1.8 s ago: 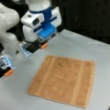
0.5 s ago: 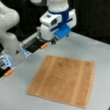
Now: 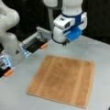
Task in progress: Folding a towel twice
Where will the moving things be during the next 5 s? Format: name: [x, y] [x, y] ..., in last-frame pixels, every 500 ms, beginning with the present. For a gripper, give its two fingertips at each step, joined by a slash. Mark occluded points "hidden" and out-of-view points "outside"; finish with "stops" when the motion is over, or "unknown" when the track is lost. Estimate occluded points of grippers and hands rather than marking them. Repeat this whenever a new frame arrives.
gripper: [65, 45]/[76, 38] [77, 48]/[87, 41] [82, 53]/[93, 48] [85, 55]/[96, 51] [88, 58]/[99, 54] [91, 60]/[101, 56] [89, 62]/[100, 58] [89, 63]/[99, 59] [88, 64]/[98, 60] [87, 64]/[98, 60] [87, 66]/[98, 62]

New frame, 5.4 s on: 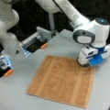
brown towel: [63, 81] [63, 81] [63, 81] [63, 81] [62, 81] [61, 82] [59, 82] [54, 79] [51, 77] [50, 76] [48, 75]
gripper: [87, 66]/[98, 62] [87, 66]/[98, 62] [90, 65]/[95, 63] [92, 64]/[92, 64] [89, 60]/[90, 60] [80, 62]/[81, 62] [70, 57]/[71, 57] [61, 52]/[61, 52] [53, 52]/[54, 52] [49, 52]/[50, 51] [44, 50]/[45, 50]

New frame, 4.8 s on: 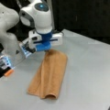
gripper: [46, 51]/[47, 51] [44, 50]/[44, 50] [45, 52]/[46, 52] [42, 54]/[51, 52] [39, 49]/[52, 46] [42, 48]/[54, 45] [52, 48]/[63, 44] [57, 50]/[68, 46] [60, 52]/[70, 48] [61, 56]/[71, 53] [60, 59]/[70, 56]

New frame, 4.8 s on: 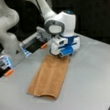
brown towel: [49, 77] [49, 77] [49, 77] [49, 77] [49, 77] [49, 78] [48, 79] [47, 81] [45, 84] [45, 85] [45, 85]
gripper: [60, 58]/[70, 55] [61, 59]/[70, 56] [61, 59]/[70, 56] [63, 58]/[68, 57] [65, 58]/[65, 58] [64, 56]/[64, 56] [60, 57]/[60, 57] [48, 60]/[48, 59] [40, 71]/[41, 71] [42, 80]/[42, 80] [49, 81]/[49, 81]

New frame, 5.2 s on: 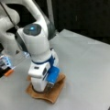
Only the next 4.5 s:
gripper: [50, 81]/[51, 81] [47, 85]/[47, 84] [41, 89]/[41, 89] [43, 91]/[43, 90] [45, 92]/[45, 91] [42, 96]/[47, 88] [35, 99]/[44, 85] [28, 91]/[38, 78] [28, 80]/[39, 68] [30, 67]/[43, 57]

